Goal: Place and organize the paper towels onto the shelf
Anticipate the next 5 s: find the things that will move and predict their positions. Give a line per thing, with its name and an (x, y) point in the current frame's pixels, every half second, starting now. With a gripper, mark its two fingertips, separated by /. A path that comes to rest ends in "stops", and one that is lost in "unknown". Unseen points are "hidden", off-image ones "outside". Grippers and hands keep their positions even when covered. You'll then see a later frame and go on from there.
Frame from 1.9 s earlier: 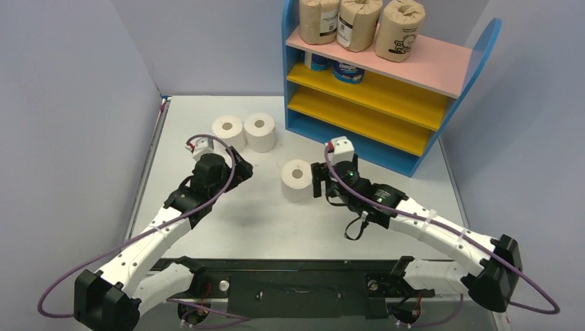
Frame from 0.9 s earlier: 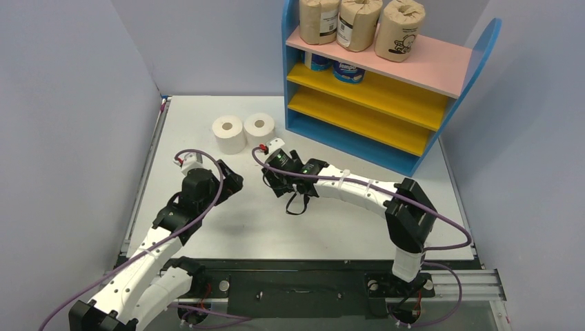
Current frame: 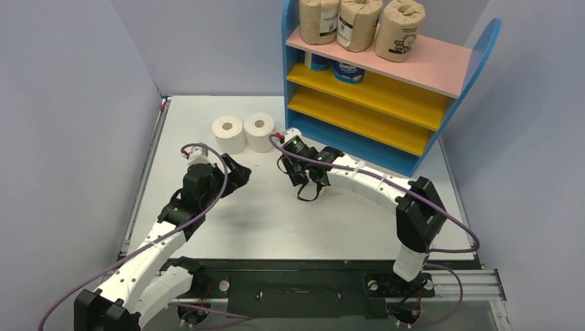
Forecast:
white paper roll: (308, 180) (332, 152) (344, 140) (346, 135) (347, 132) (349, 130) (350, 128) (349, 127) (348, 127) (352, 127) (354, 125)
robot's left gripper: (231, 180)/(250, 169) (259, 160)/(279, 153) (286, 128)/(305, 129) (298, 128)/(316, 134) (310, 124)/(328, 133) (320, 123)/(337, 134) (328, 120)/(345, 132) (328, 131)/(343, 144) (332, 118)/(348, 132) (336, 115)/(352, 129) (337, 114)/(354, 127)
robot's right gripper: (295, 177)/(302, 174) (319, 138)/(327, 136) (331, 123)/(339, 122) (335, 118)/(344, 117) (338, 118)/(346, 117) (337, 113)/(345, 112) (338, 113)/(346, 112) (335, 112)/(344, 111) (335, 111)/(343, 111) (335, 111)/(346, 110) (332, 100)/(349, 101)

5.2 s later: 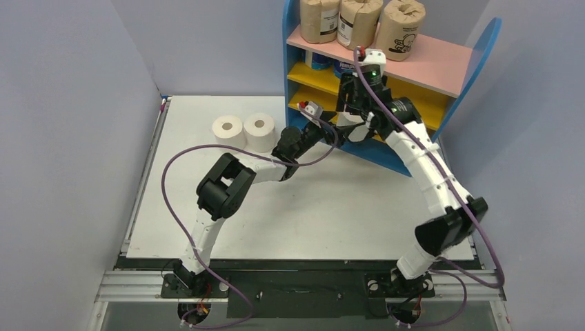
white paper roll: (354, 124) (357, 118) (359, 114) (358, 113) (357, 112) (357, 112) (357, 112) (356, 111) (352, 108) (348, 106) (348, 104)
robot's left gripper: (338, 112)/(354, 125) (337, 106)/(355, 118) (335, 102)/(354, 112) (329, 103)/(348, 112) (301, 109)/(323, 113) (263, 151)/(284, 151) (253, 159)/(272, 160) (254, 163)/(273, 164) (256, 164)/(276, 166) (258, 165)/(277, 167) (255, 154)/(276, 154)
robot's right gripper: (341, 99)/(359, 101) (362, 133)/(379, 137) (364, 153)/(377, 158) (364, 159)/(377, 163) (363, 156)/(378, 161) (359, 139)/(374, 144) (356, 122)/(373, 126) (349, 118)/(365, 121) (343, 113)/(358, 115) (331, 113)/(346, 114) (351, 120)/(366, 123)

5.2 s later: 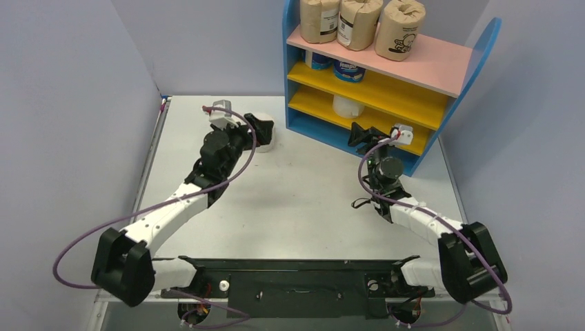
white paper roll: (348, 103) (348, 103) (348, 103) (348, 103) (348, 103) (349, 107) (350, 115) (351, 120) stops
robot's left gripper: (250, 124)/(272, 120) (267, 81)/(288, 82) (276, 62)/(293, 64) (290, 59)/(300, 61) (292, 60)/(294, 60) (292, 66)/(294, 66) (291, 78)/(294, 78) (288, 88)/(299, 90) (233, 82)/(260, 76) (193, 115)/(208, 95) (188, 131)/(203, 111)
robot's right gripper: (354, 123)/(368, 126) (348, 157)/(361, 159) (353, 173)/(365, 174) (358, 177)/(370, 179) (360, 178)/(372, 181) (365, 180)/(377, 183) (370, 177)/(383, 181) (370, 179)/(383, 184) (368, 179)/(383, 184) (362, 180)/(379, 187) (366, 180)/(384, 189)

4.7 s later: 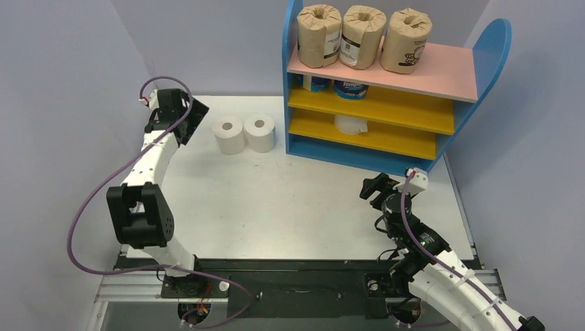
white paper roll: (229, 134) (229, 134) (229, 134) (230, 135) (230, 136) (229, 144) (254, 147) (280, 167) (301, 145) (303, 131) (306, 131)
robot's left gripper: (193, 129)/(207, 109) (188, 135)/(204, 117) (205, 134)/(223, 119) (211, 130)/(227, 118) (216, 139)/(229, 130) (217, 143)/(224, 138) (239, 144)/(248, 139) (263, 171)/(273, 166) (287, 147)/(296, 142) (289, 133)/(298, 127) (293, 131)/(301, 126)
robot's right gripper: (364, 180)/(381, 188) (365, 182)/(383, 191) (364, 182)/(382, 190) (364, 183)/(382, 190) (362, 184)/(380, 191) (362, 182)/(380, 189) (357, 183)/(374, 188) (358, 180)/(375, 186) (359, 178)/(376, 185) (355, 172)/(370, 179) (345, 165)/(360, 172)

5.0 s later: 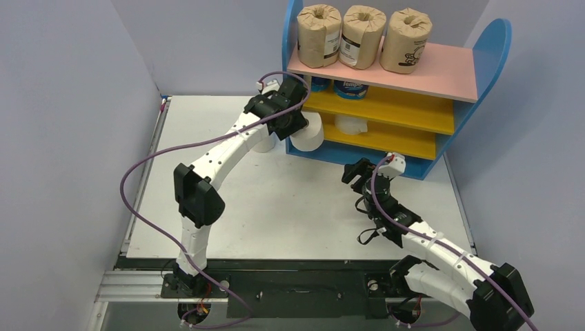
white paper roll: (306, 131) (309, 130) (310, 129) (310, 129) (313, 125) (314, 123) (316, 117) stops
robot's left gripper: (293, 131)/(301, 126) (295, 130)/(304, 124) (297, 129)/(308, 121) (297, 128)/(309, 120) (295, 128)/(307, 120) (284, 139)/(297, 131) (271, 150)/(284, 141) (266, 154)/(279, 145) (264, 155)/(277, 146) (263, 155)/(276, 146) (250, 155)/(263, 145)
robot's right gripper: (346, 166)/(361, 172) (336, 161)/(351, 166) (323, 155)/(339, 159) (311, 141)/(326, 144) (308, 134)/(322, 138) (311, 129)/(325, 134) (312, 123)/(327, 129) (314, 120)/(328, 127) (315, 119)/(328, 126) (314, 119)/(329, 126) (315, 126)/(331, 130)

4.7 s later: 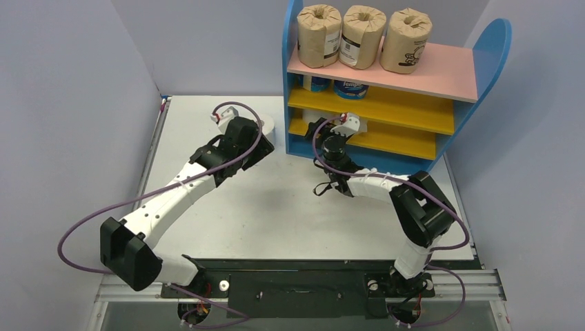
white paper roll: (260, 133) (260, 133) (260, 133) (260, 133) (260, 133) (260, 133) (260, 133) (259, 138) (256, 147) (257, 158) (283, 177)
robot's left gripper: (259, 155)/(272, 146) (237, 154)/(249, 142) (228, 155)/(242, 137) (224, 147)/(239, 128) (227, 128)/(242, 110) (239, 133)/(258, 120) (241, 133)/(259, 123) (244, 133)/(257, 126) (245, 137)/(253, 133) (242, 154)/(251, 150) (284, 194)/(294, 195)
robot's right gripper: (311, 123)/(327, 128) (336, 137)/(353, 140) (354, 184)/(370, 186) (352, 191)/(368, 196) (350, 194)/(366, 198) (350, 196)/(367, 199) (352, 196)/(368, 199) (353, 197)/(369, 200) (355, 193)/(371, 197) (358, 186)/(375, 189) (359, 184)/(379, 193)

